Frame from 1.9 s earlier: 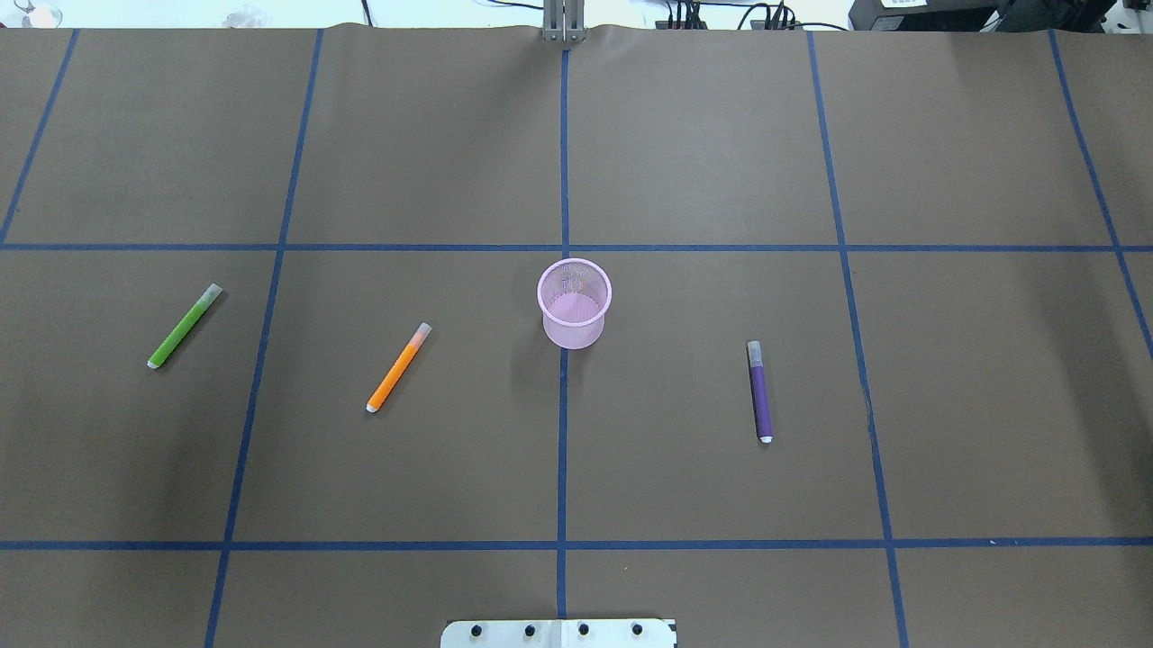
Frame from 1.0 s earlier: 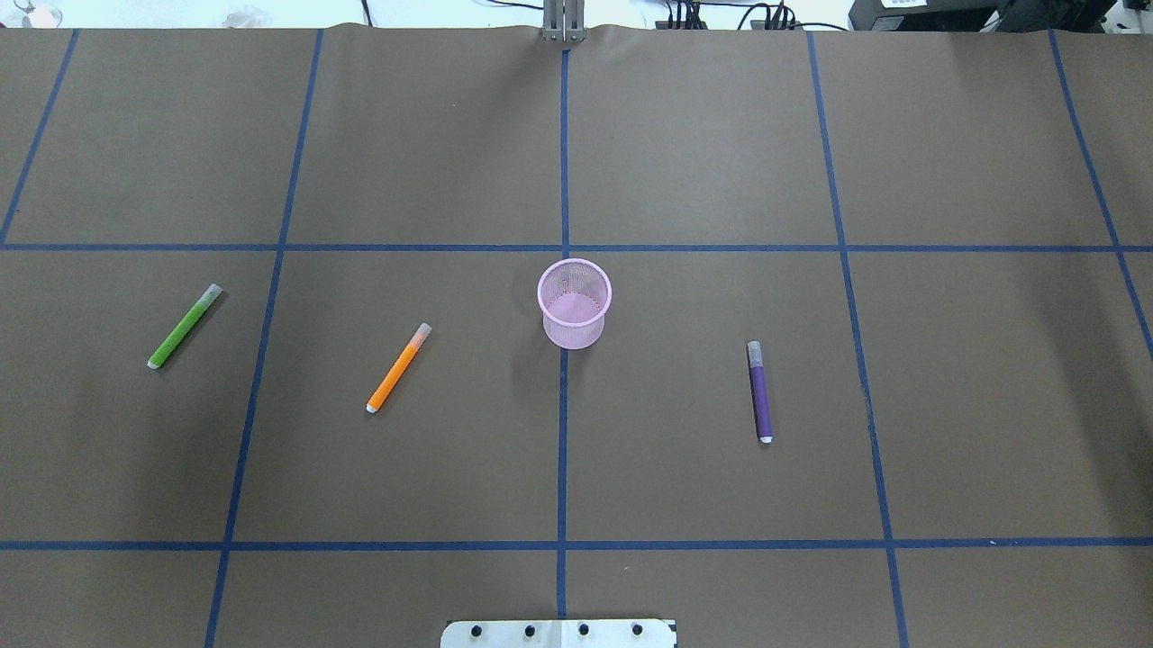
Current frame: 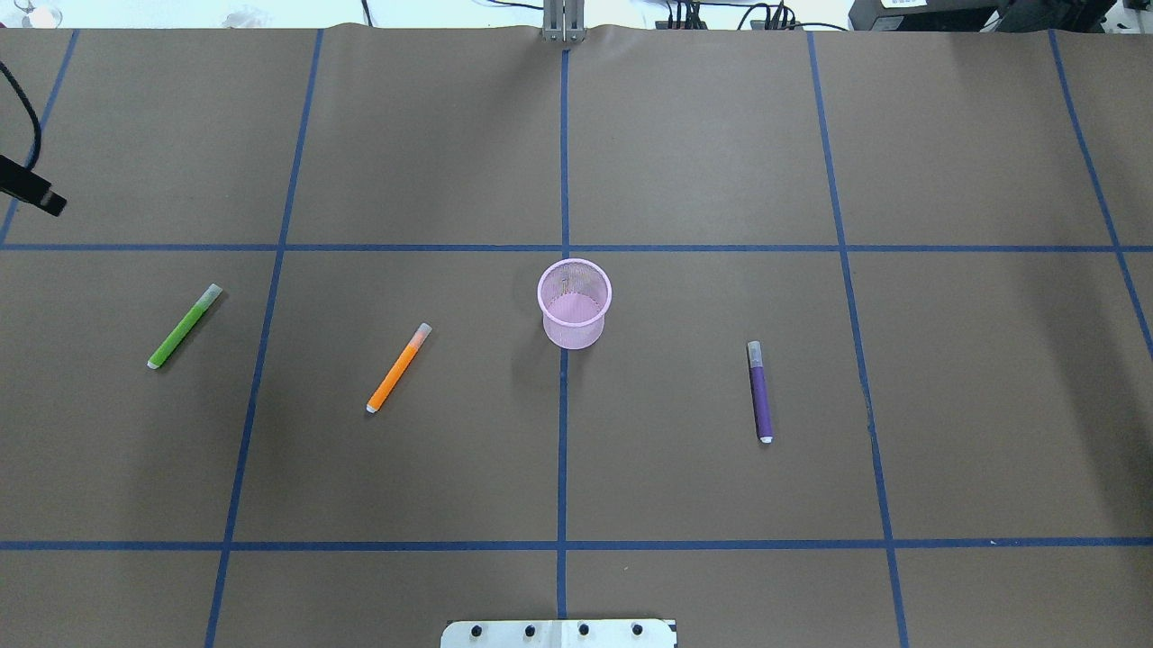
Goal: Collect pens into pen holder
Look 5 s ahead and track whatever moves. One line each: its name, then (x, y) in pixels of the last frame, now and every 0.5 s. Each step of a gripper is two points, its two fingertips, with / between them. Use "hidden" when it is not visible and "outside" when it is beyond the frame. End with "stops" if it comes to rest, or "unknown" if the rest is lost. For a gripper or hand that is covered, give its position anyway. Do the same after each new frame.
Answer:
green pen: (186, 326) (186, 326) (186, 326) (186, 326) (186, 326) (186, 326) (185, 326) (183, 326) (180, 308) (177, 281) (197, 221)
robot's left gripper: (1, 186)/(59, 210) (101, 240)/(155, 268) (140, 274)/(193, 301) (168, 293)/(220, 317) (176, 299)/(219, 318) (186, 304)/(214, 316) (187, 305)/(213, 317) (193, 309)/(207, 315) (193, 308)/(203, 312) (189, 269)/(199, 274) (217, 165)/(229, 168)

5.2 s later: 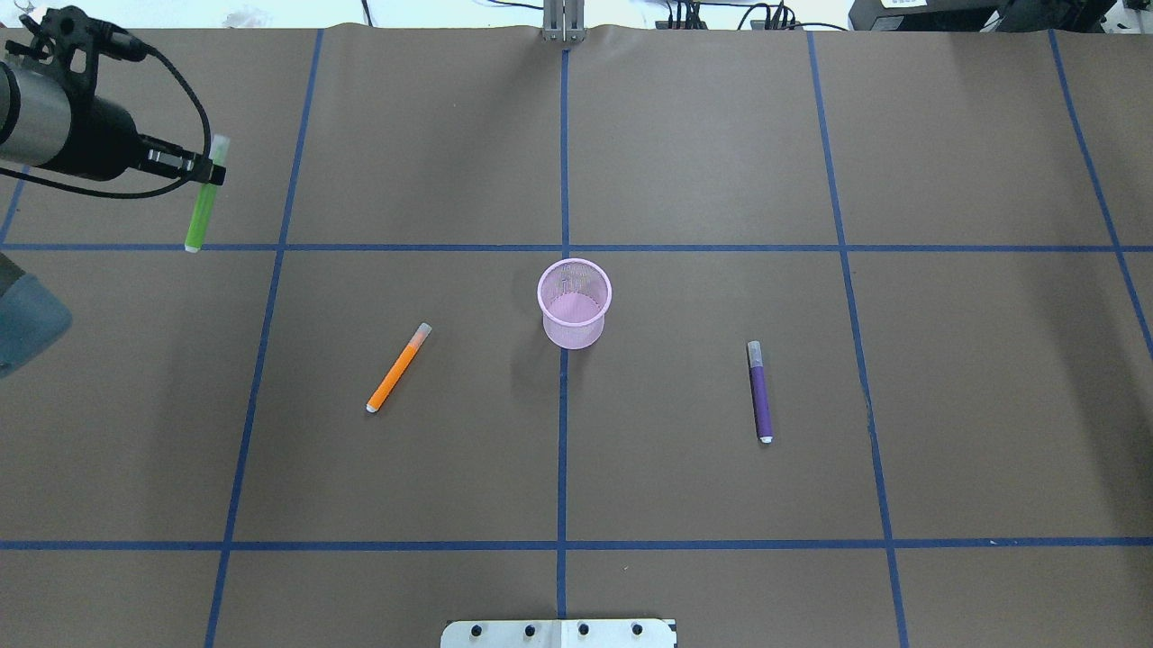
green pen: (207, 194) (305, 192) (403, 190) (501, 187) (556, 203) (579, 231) (578, 257) (575, 278) (573, 292) stops
robot's left gripper: (241, 127)/(253, 130) (317, 81)/(329, 81) (430, 130)/(443, 131) (497, 163)/(509, 164) (557, 178)/(568, 180) (578, 211)/(590, 213) (577, 235)/(588, 237) (576, 237)/(604, 243) (563, 232)/(623, 243) (558, 215)/(619, 227) (530, 188)/(594, 198)

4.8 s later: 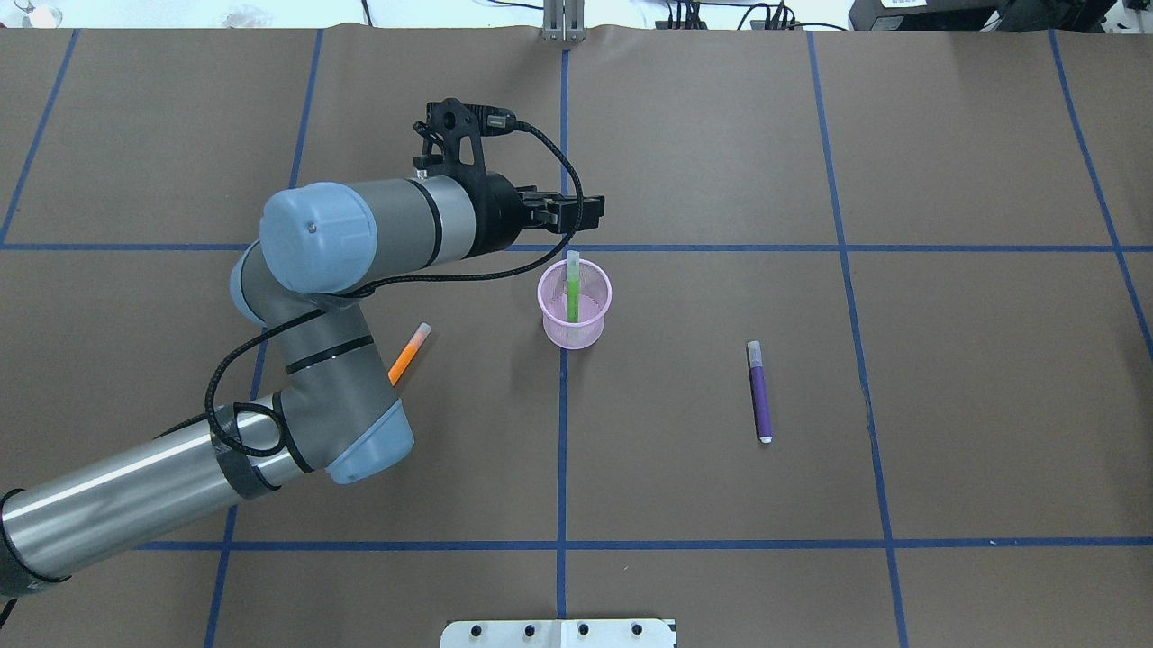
robot's left gripper: (542, 195)/(604, 206) (526, 186)/(589, 196) (520, 184)/(583, 194) (518, 185)/(581, 194) (518, 185)/(581, 194) (516, 186)/(579, 195) (502, 188)/(565, 197) (434, 176)/(495, 188) (367, 210)/(425, 226) (361, 275)/(415, 300) (380, 319)/(432, 348)

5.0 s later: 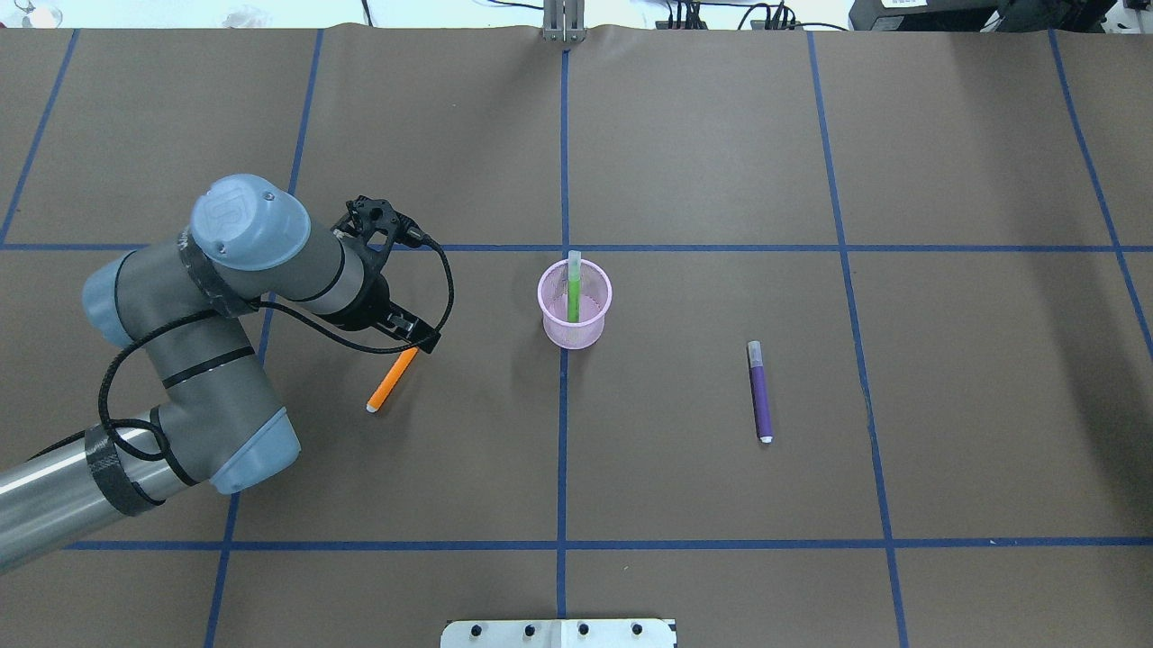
orange pen: (398, 367) (398, 367) (398, 367) (398, 367) (398, 367) (401, 369) (398, 349) (393, 332) (372, 262) (354, 212) (346, 197)
yellow pen: hidden hidden (1140, 79) (1103, 85) (1033, 96) (1015, 100) (960, 108) (913, 116) (724, 162) (636, 214) (610, 239)
robot's left gripper: (380, 322)/(432, 350) (386, 340)/(433, 366) (388, 342)/(432, 366) (393, 342)/(434, 365) (399, 344)/(432, 362) (410, 351)/(422, 357) (410, 334)/(420, 339) (395, 292)/(406, 297) (379, 237)/(390, 242) (359, 186)/(371, 191) (350, 173)/(363, 178)
robot's right gripper: outside outside outside (1067, 63)/(1076, 60) (1018, 78)/(1027, 75) (1005, 80)/(1014, 77) (961, 84)/(970, 81) (839, 98)/(849, 96) (700, 139)/(711, 136) (617, 200)/(629, 197) (588, 218)/(600, 214)

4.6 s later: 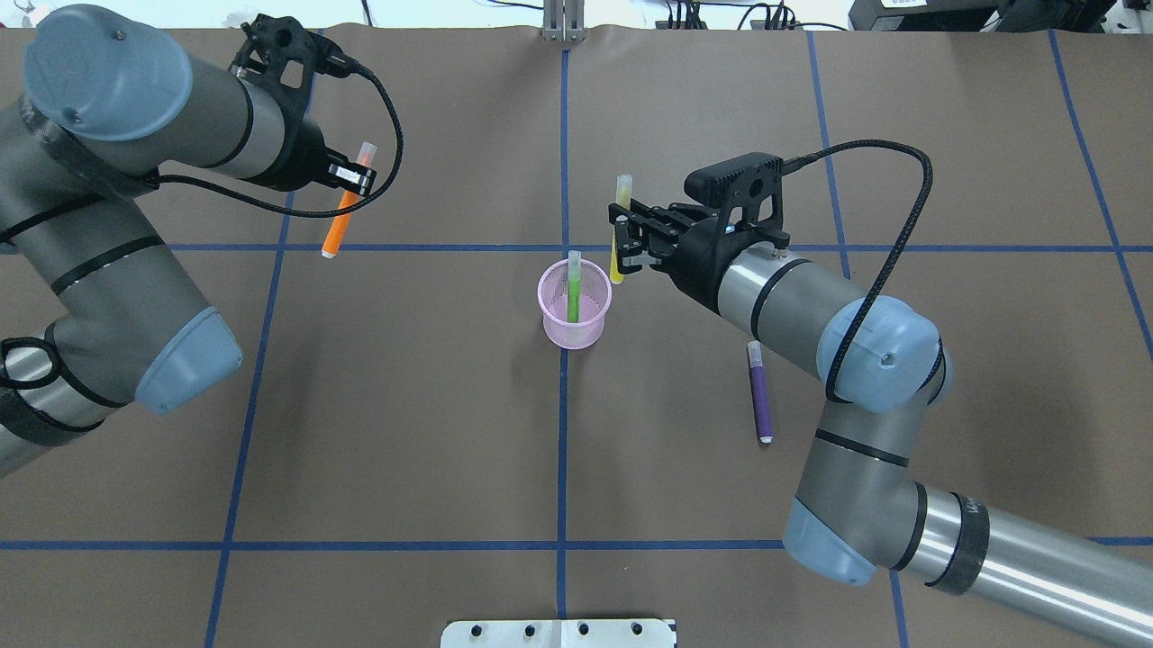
orange pen: (349, 200) (345, 195) (341, 191) (337, 168) (337, 128) (360, 100) (390, 85) (452, 134) (492, 172) (515, 195) (542, 192)
yellow pen: (620, 229) (607, 243) (593, 256) (582, 274) (575, 292) stops
robot's left gripper: (355, 179)/(367, 184) (350, 173)/(362, 178) (346, 169)/(358, 174) (342, 162)/(355, 167) (341, 101)/(354, 106) (347, 52)/(361, 56) (369, 40)/(383, 42) (450, 111)/(463, 113) (489, 155)/(499, 156) (512, 170)/(522, 172) (540, 166)/(551, 169)
robot's right gripper: (611, 210)/(624, 206) (582, 219)/(594, 215) (580, 241)/(592, 237) (564, 252)/(604, 238) (554, 255)/(619, 235) (610, 244)/(678, 242) (681, 231)/(748, 240) (745, 243)/(812, 249) (741, 291)/(806, 294) (721, 325)/(786, 325) (721, 341)/(785, 340)

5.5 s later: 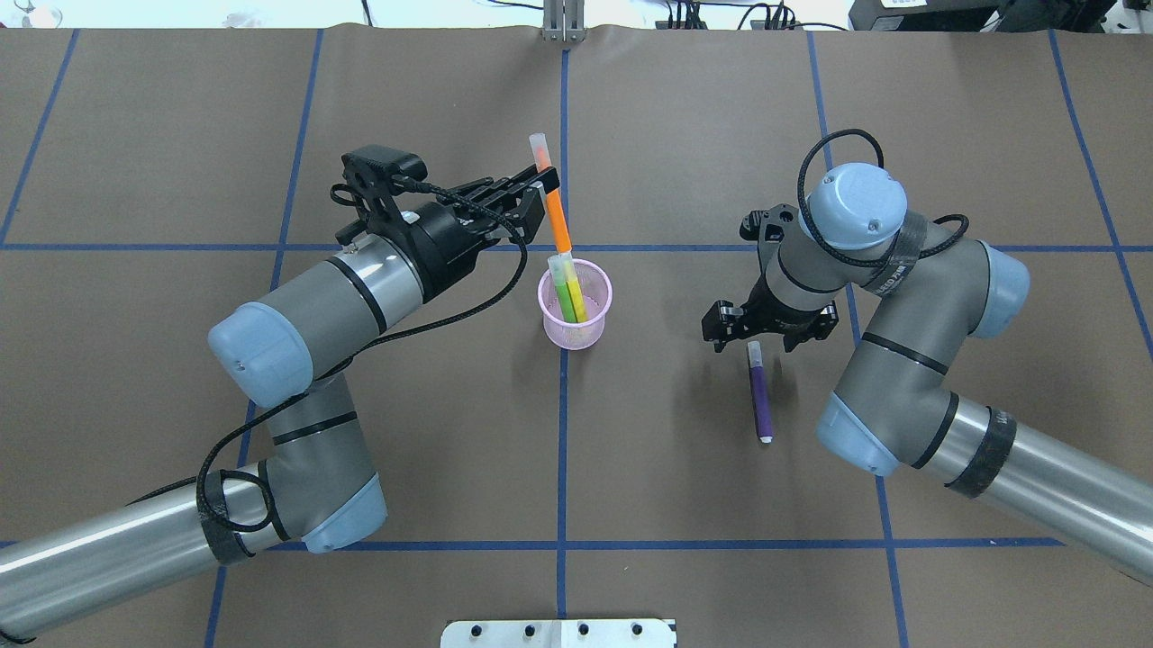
orange pen: (551, 196) (551, 200) (551, 204) (551, 205) (551, 206) (550, 208) (549, 210) (548, 213) (552, 221) (584, 245) (584, 250)
purple pen: (760, 392) (760, 392) (760, 392) (760, 392) (760, 392) (760, 391) (759, 377) (760, 338) (759, 310) (762, 290) (762, 283)
robot's left gripper: (547, 172)/(557, 174) (546, 176)/(557, 179) (546, 178)/(556, 180) (545, 179)/(556, 182) (543, 181)/(554, 183) (543, 182)/(554, 185) (542, 183)/(553, 186) (542, 187)/(552, 190) (555, 204)/(566, 206) (580, 223)/(591, 225) (579, 230)/(589, 233)
robot's right gripper: (718, 350)/(781, 349) (719, 358)/(780, 361) (726, 366)/(781, 369) (730, 369)/(780, 372) (737, 373)/(777, 375) (743, 378)/(764, 379) (750, 366)/(761, 367) (753, 320)/(765, 322) (750, 287)/(762, 288) (754, 273)/(766, 275) (754, 262)/(767, 264)

